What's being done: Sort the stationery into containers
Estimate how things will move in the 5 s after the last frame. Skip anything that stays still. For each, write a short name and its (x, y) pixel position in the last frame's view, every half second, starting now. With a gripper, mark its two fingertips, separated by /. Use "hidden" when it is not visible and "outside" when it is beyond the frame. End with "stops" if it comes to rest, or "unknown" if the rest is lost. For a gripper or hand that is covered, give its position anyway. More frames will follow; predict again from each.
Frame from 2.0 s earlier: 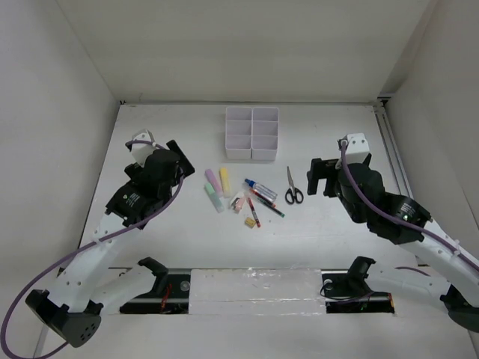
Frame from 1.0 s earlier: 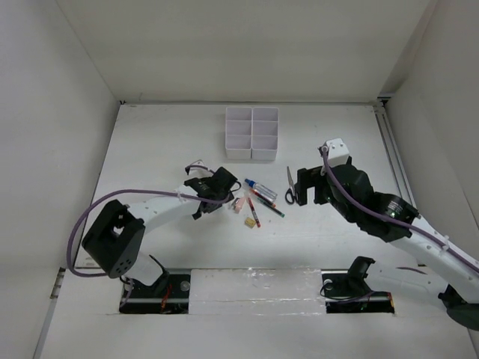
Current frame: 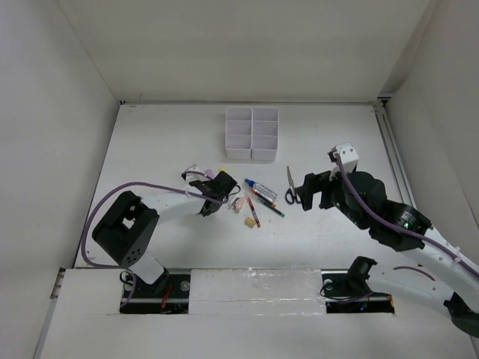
green highlighter: hidden hidden (234, 171) (240, 175) (237, 174) (256, 123) (267, 108) (272, 108) (263, 119) stops
robot's left gripper: (206, 207)/(210, 205) (216, 197)/(220, 195) (230, 186)/(234, 187) (239, 189)/(243, 190) (237, 188)/(241, 189) (215, 189)/(243, 189) (204, 195)/(231, 193) (204, 197)/(232, 194) (199, 201)/(226, 194) (207, 201)/(232, 191) (201, 191)/(222, 180)
robot's right gripper: (297, 187)/(325, 178) (281, 176)/(304, 167) (251, 166)/(267, 157) (234, 169)/(248, 159) (229, 172)/(232, 170) (250, 117)/(254, 116) (263, 99)/(267, 98) (267, 97)/(271, 96) (261, 115)/(279, 108) (276, 83)/(300, 75) (273, 112)/(296, 103)

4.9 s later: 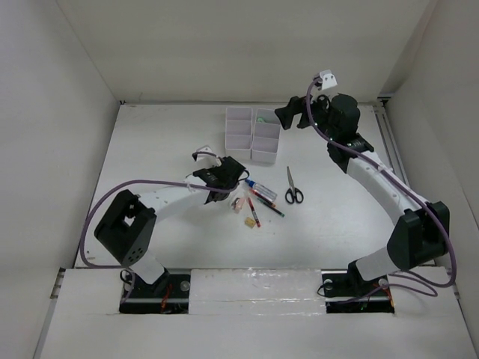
pink highlighter: hidden hidden hidden (216, 169) (228, 168) (234, 171) (249, 135) (270, 106) (277, 104) (275, 116) (274, 122)
robot's left gripper: (203, 192)/(226, 181) (202, 195)/(219, 186) (209, 190)/(212, 188) (213, 183)/(218, 181) (225, 180)/(230, 180) (234, 183)/(238, 184) (215, 184)/(243, 187) (201, 188)/(229, 186) (205, 191)/(234, 190) stops
robot's right gripper: (276, 110)/(298, 102) (268, 120)/(289, 111) (271, 120)/(292, 109) (269, 143)/(285, 129) (237, 166)/(249, 151) (225, 163)/(230, 158) (234, 125)/(238, 122) (264, 85)/(267, 83) (268, 89)/(270, 87) (262, 102)/(274, 91) (271, 96)/(286, 81)

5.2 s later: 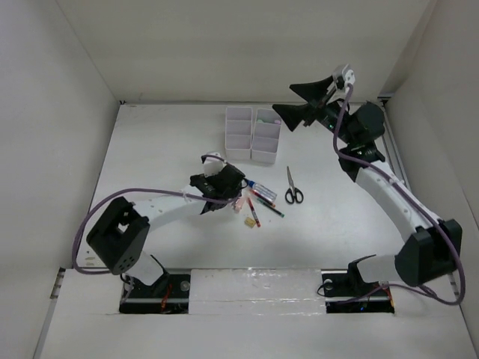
yellow highlighter: hidden hidden hidden (221, 163) (229, 170) (227, 169) (234, 157) (270, 112) (272, 103) (266, 119) (265, 121)
robot's left gripper: (206, 194)/(231, 188) (212, 192)/(231, 188) (219, 189)/(223, 188) (225, 175)/(229, 175) (228, 182)/(232, 183) (225, 181)/(230, 181) (210, 181)/(238, 182) (210, 192)/(239, 193) (215, 194)/(244, 197) stops
robot's right gripper: (274, 104)/(290, 86) (268, 130)/(284, 113) (267, 132)/(284, 116) (238, 140)/(252, 129) (215, 151)/(229, 142) (213, 158)/(216, 156) (221, 144)/(224, 142) (263, 89)/(265, 86) (262, 88)/(263, 85) (258, 102)/(264, 90) (272, 105)/(277, 89)

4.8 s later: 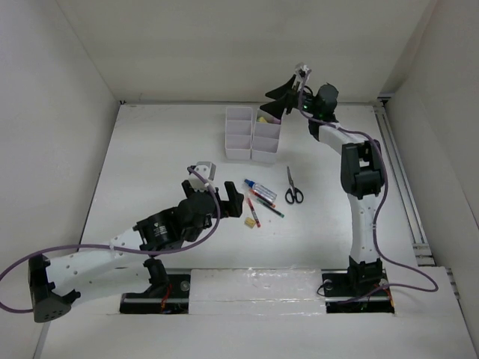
clear bottle with blue cap: (261, 189) (261, 189) (261, 189) (261, 189) (262, 187) (264, 182) (262, 176) (250, 166) (241, 164) (239, 159) hidden
robot's left gripper: (214, 192)/(242, 195) (211, 191)/(240, 185) (223, 189)/(250, 176) (184, 174)/(205, 154) (190, 184)/(214, 169) (193, 184)/(217, 171) (201, 184)/(225, 173) (229, 174)/(248, 170) (243, 168)/(247, 168) (233, 136)/(239, 135) (225, 116)/(232, 114)
robot's right gripper: (260, 107)/(266, 94) (272, 116)/(285, 104) (279, 143)/(303, 132) (258, 199)/(273, 187) (261, 196)/(273, 187) (266, 192)/(277, 186) (267, 191)/(274, 187) (253, 181)/(258, 176) (243, 183)/(247, 178) (257, 175)/(274, 163) (273, 183)/(293, 172)

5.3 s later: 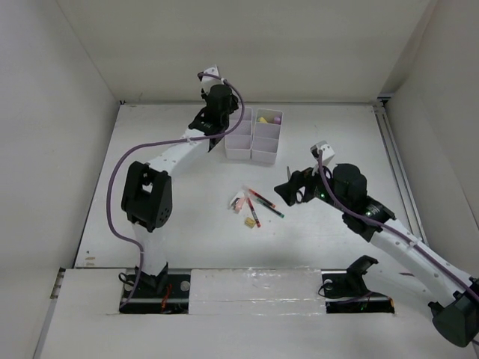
black-handled scissors: (293, 188) (293, 188) (293, 188) (293, 188) (293, 188) (293, 188) (293, 188) (293, 188) (295, 186) (290, 186) (265, 188)
robot's left gripper: (223, 98)/(230, 96) (231, 103)/(237, 101) (234, 104)/(240, 102) (230, 100)/(255, 94) (214, 116)/(241, 109) (202, 150)/(228, 144) (205, 154)/(230, 148) (204, 154)/(230, 148) (202, 153)/(228, 147) (216, 153)/(240, 150) (250, 167)/(267, 168)
robot's right gripper: (274, 188)/(293, 177) (275, 191)/(294, 178) (278, 194)/(297, 180) (283, 191)/(303, 180) (304, 190)/(322, 190) (300, 199)/(315, 199) (300, 196)/(312, 195) (299, 193)/(311, 192) (304, 194)/(306, 193) (305, 201)/(305, 201) (275, 195)/(275, 195)

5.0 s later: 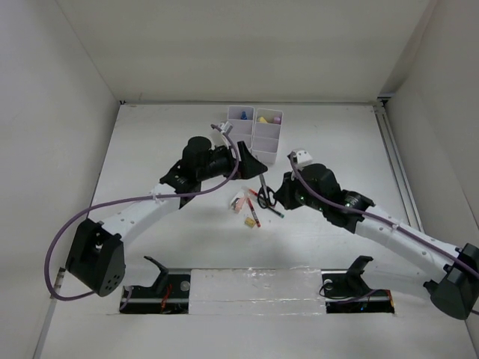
black-handled scissors: (264, 188) (259, 180) (254, 171) (243, 127) (244, 116) (242, 124) (231, 113) (227, 105) (234, 107) (237, 111) (238, 114)
robot's left gripper: (250, 167)/(267, 168) (265, 172)/(268, 172) (263, 163)/(264, 163) (237, 108)/(238, 107) (231, 107)/(232, 107) (257, 110)/(259, 110) (255, 107)/(256, 107) (235, 99)/(236, 99) (244, 103)/(245, 103) (249, 111)/(250, 111) (248, 110)/(248, 111)
robot's right gripper: (275, 194)/(275, 194) (270, 188)/(270, 188) (257, 191)/(280, 183) (280, 191)/(305, 186) (293, 189)/(318, 186) (294, 193)/(319, 188) (292, 197)/(317, 189) stops

